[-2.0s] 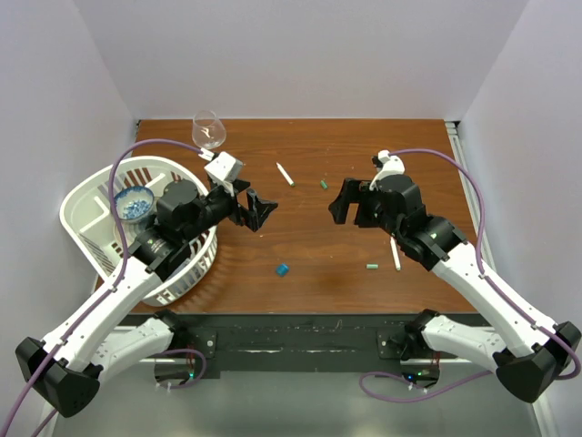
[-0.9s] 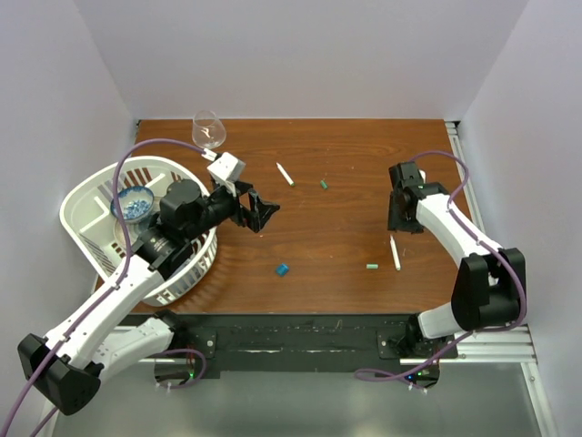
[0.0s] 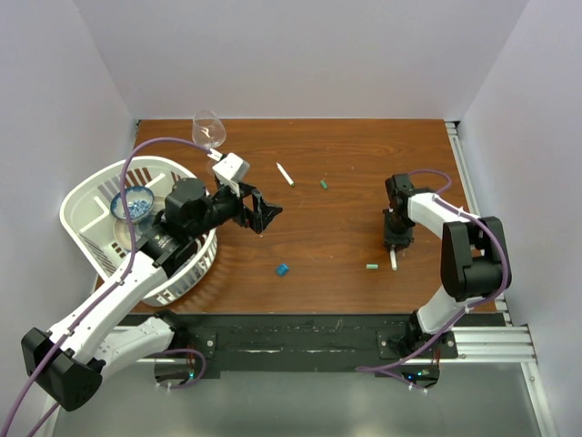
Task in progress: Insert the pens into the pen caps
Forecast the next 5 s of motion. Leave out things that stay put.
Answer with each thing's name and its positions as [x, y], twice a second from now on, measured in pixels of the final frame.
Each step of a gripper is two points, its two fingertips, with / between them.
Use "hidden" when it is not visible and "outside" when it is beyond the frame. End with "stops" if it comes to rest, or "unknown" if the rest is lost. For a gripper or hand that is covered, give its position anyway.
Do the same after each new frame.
long white pen: [393, 253] [379, 232] [335, 212] [320, 209] [317, 210] [279, 189] [273, 199] [270, 203] [269, 202] [268, 201] [273, 209]
robot's left gripper: [257, 189]/[281, 207] [263, 193]/[283, 210] [295, 220]/[304, 228] [316, 224]/[319, 230] [319, 225]/[319, 225] [283, 201]/[284, 202] [272, 216]/[273, 217] [272, 217]/[273, 217] [271, 215]/[272, 216] [270, 215]/[271, 216] [275, 221]/[276, 221]
robot's right gripper: [390, 249]/[395, 250] [386, 237]/[388, 238] [337, 208]/[338, 208] [320, 205]/[321, 205] [315, 208]/[321, 209] [350, 222]/[364, 230] [374, 245]/[382, 255] [378, 254]/[384, 265] [374, 258]/[379, 268] [375, 263]/[378, 269] [374, 260]/[376, 262]

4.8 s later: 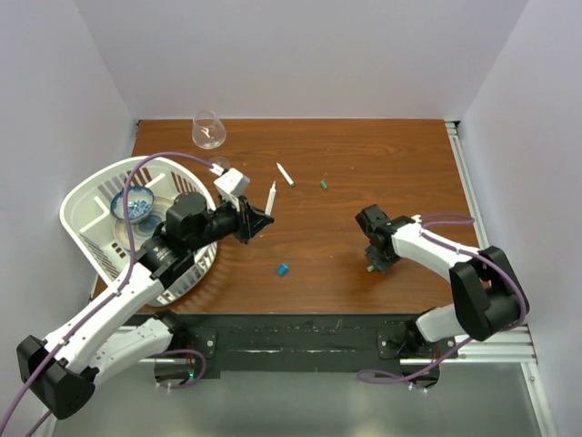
long white pen: [269, 202] [281, 226] [288, 242] [295, 245] [297, 246] [297, 246] [299, 246] [302, 246] [303, 239] [298, 237] [292, 249]
light green pen cap: [372, 268] [360, 257] [341, 234] [324, 216] [312, 214] [305, 217] [306, 219] [308, 223] [309, 217] [303, 214] [299, 227]
robot's left gripper: [271, 217]/[272, 217] [282, 239]/[282, 240] [289, 259]/[290, 259] [298, 259]/[299, 259] [300, 259]/[300, 260] [300, 260]/[301, 260] [301, 259]/[301, 259] [303, 258]/[303, 259] [308, 258]/[308, 259] [300, 252]/[300, 253] [295, 265]/[295, 266]
robot's right gripper: [376, 264]/[377, 266] [361, 252]/[363, 253] [342, 231]/[344, 231] [325, 207]/[327, 208] [310, 207]/[311, 207] [304, 211]/[305, 211] [305, 214]/[306, 214] [305, 220]/[306, 220] [311, 225]/[314, 225] [308, 220]/[319, 216] [297, 214]/[306, 209]

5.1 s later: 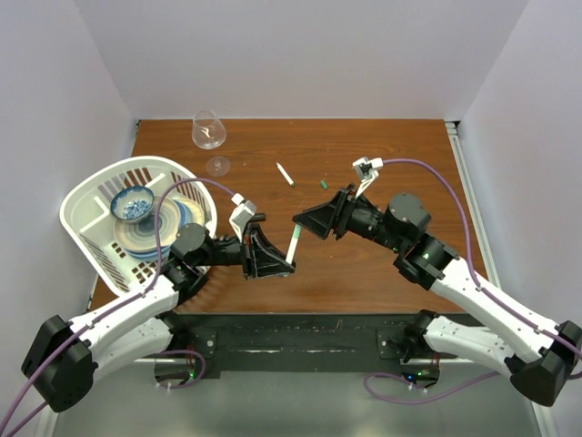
long white pen: [291, 252] [292, 252] [293, 253] [296, 252] [295, 254] [291, 257] [287, 260] [290, 256] [304, 245] [327, 240] [335, 240]
light green pen cap: [297, 230] [297, 231] [298, 233] [302, 232] [301, 233] [297, 236] [292, 239] [291, 236] [305, 225] [326, 222] [332, 225]
robot's left gripper: [294, 266]/[294, 267] [295, 266]/[295, 267] [296, 266]/[296, 267] [300, 265]/[300, 266] [299, 264]/[300, 265] [294, 267]/[294, 268] [290, 271]/[290, 271] [289, 271]/[289, 271] [279, 233]/[284, 246] [251, 221]/[271, 237] [234, 212]/[258, 228]
robot's right gripper: [294, 216]/[303, 211] [293, 218]/[299, 214] [295, 222]/[298, 219] [298, 225]/[298, 224] [300, 229]/[301, 228] [293, 233]/[293, 233] [286, 239]/[286, 239] [283, 237]/[284, 237] [294, 230]/[294, 230] [328, 229]/[329, 229] [330, 219]/[336, 218]

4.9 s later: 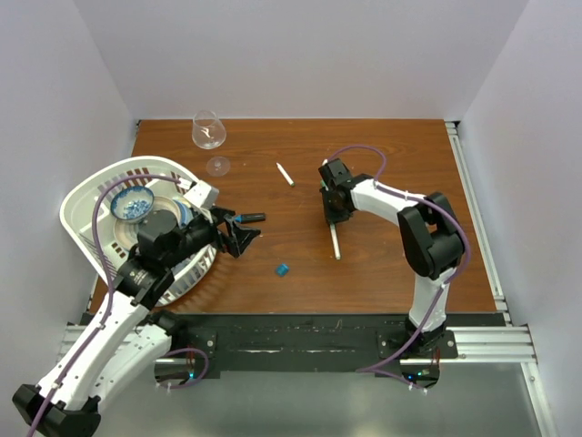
short white pen: [286, 174] [286, 174] [286, 174] [280, 175] [277, 176] hidden hidden [294, 206] [293, 198] [286, 195] [279, 204]
robot's left gripper: [235, 212]/[259, 229] [227, 211]/[252, 226] [217, 207]/[244, 222] [214, 206]/[242, 220] [211, 206]/[240, 218] [210, 206]/[239, 219] [208, 206]/[237, 218] [224, 206]/[247, 213] [253, 205]/[269, 205] [273, 189]/[285, 190] [284, 189]/[284, 189]
robot's right gripper: [330, 221]/[334, 221] [322, 206]/[333, 205] [299, 181]/[309, 179] [285, 179]/[294, 176] [278, 174]/[289, 171] [278, 181]/[287, 179] [287, 190]/[289, 190] [296, 217]/[298, 217] [296, 209]/[298, 209] [289, 207]/[290, 206] [279, 216]/[281, 216]

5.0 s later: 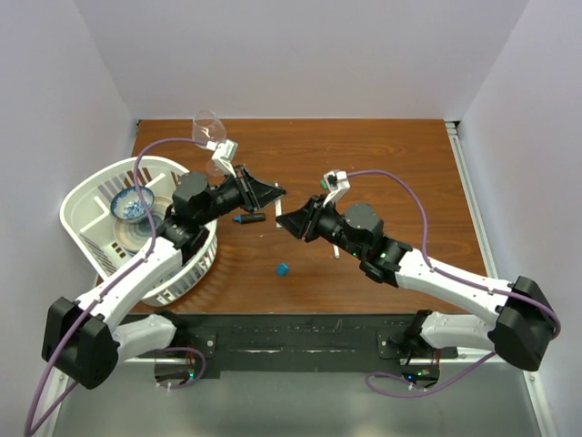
short white pen: [278, 205] [276, 207] [275, 206] [281, 198] [275, 195] [253, 192] [247, 214] [238, 215] stops
robot's left gripper: [284, 190]/[284, 190] [282, 192]/[282, 193] [281, 192]/[283, 194] [282, 207]/[285, 210] [283, 210]/[283, 210] [255, 199]/[255, 199] [249, 220]/[249, 220] [238, 221]/[238, 221] stops
robot's right gripper: [278, 217]/[281, 216] [274, 226]/[281, 223] [271, 228]/[272, 227] [275, 221]/[275, 221] [275, 226]/[281, 224] [322, 209]/[331, 209] [329, 178]/[339, 179] [319, 178]/[329, 179] [314, 181]/[323, 182] [308, 187]/[316, 187] [309, 195]/[316, 195]

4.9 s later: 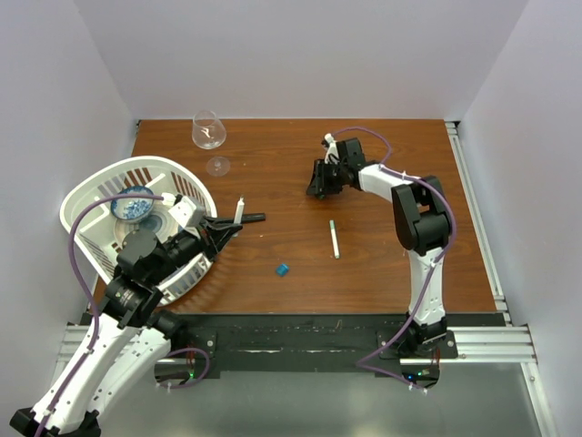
short white pen: [238, 216] [238, 216] [237, 217] [237, 217] [237, 217] [241, 219] [253, 225] [264, 229] [273, 228] [278, 230] [279, 231]
dark green pen cap: [321, 195] hidden [323, 195] [323, 195] hidden hidden hidden hidden hidden [300, 193] [290, 198]
robot's left gripper: [240, 222]/[240, 222] [239, 222]/[239, 223] [238, 223]/[238, 223] [238, 223]/[238, 223] [238, 223]/[238, 223] [241, 223]/[241, 224] [253, 231]/[253, 231] [266, 238]/[266, 239] [274, 236]/[274, 236] [280, 238]/[280, 238] [281, 239]/[281, 239]
robot's right gripper: [307, 193]/[315, 193] [313, 201]/[321, 202] [318, 183]/[326, 183] [319, 196]/[327, 195] [320, 196]/[325, 195] [321, 196]/[324, 196] [321, 213]/[323, 213] [315, 227]/[318, 226] [307, 211]/[309, 211] [298, 195]/[300, 196] [289, 201]/[291, 201]

